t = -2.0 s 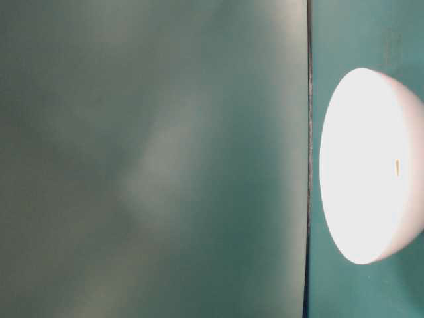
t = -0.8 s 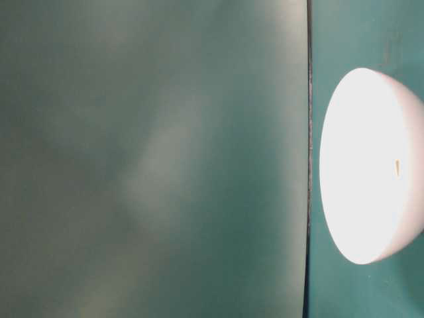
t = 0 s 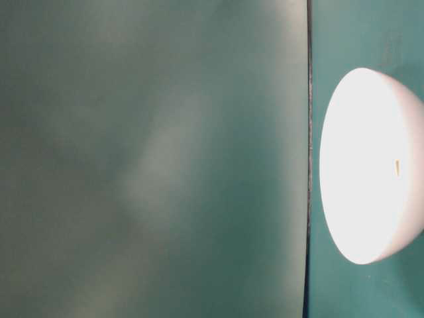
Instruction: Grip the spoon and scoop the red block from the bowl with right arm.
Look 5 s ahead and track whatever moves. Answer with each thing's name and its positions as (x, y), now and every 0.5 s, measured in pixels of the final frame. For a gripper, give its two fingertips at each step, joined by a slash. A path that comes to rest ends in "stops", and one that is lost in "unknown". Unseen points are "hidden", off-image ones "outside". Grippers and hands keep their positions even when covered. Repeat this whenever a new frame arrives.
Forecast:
pink spoon: hidden (326, 20) (203, 83) (229, 109) (258, 120) (306, 97) (339, 97) (350, 103) (357, 108) (364, 114) (358, 159)
red block: (401, 168) (401, 168) (401, 168) (401, 168) (401, 168) (401, 168) (401, 168) (401, 172) (401, 178) (401, 185) (387, 226)
black robot gripper: outside outside (215, 3)/(219, 1) (219, 43)/(225, 38) (228, 68)/(233, 62) (264, 56)/(267, 51) (295, 57)/(295, 53) (309, 65)/(309, 62) (319, 73)/(320, 70) (330, 80)/(331, 78) (324, 124)/(325, 120)

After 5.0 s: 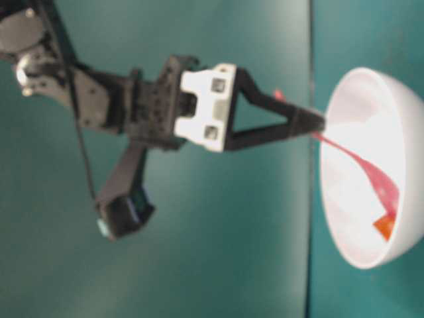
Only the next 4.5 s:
pink spoon: (358, 160) (358, 162) (369, 150) (364, 120) (335, 114) (293, 134) (258, 136) (237, 134) stops
red block: (386, 227) (387, 224) (388, 215) (375, 174) (337, 165) (292, 187) (253, 189) (231, 187) stops
black robot gripper: (324, 125)/(325, 121) (326, 127)/(327, 124) (342, 109)/(343, 107) (343, 67)/(345, 63) (322, 58)/(324, 55) (283, 82)/(286, 79) (248, 85)/(252, 81) (228, 82)/(233, 78) stops

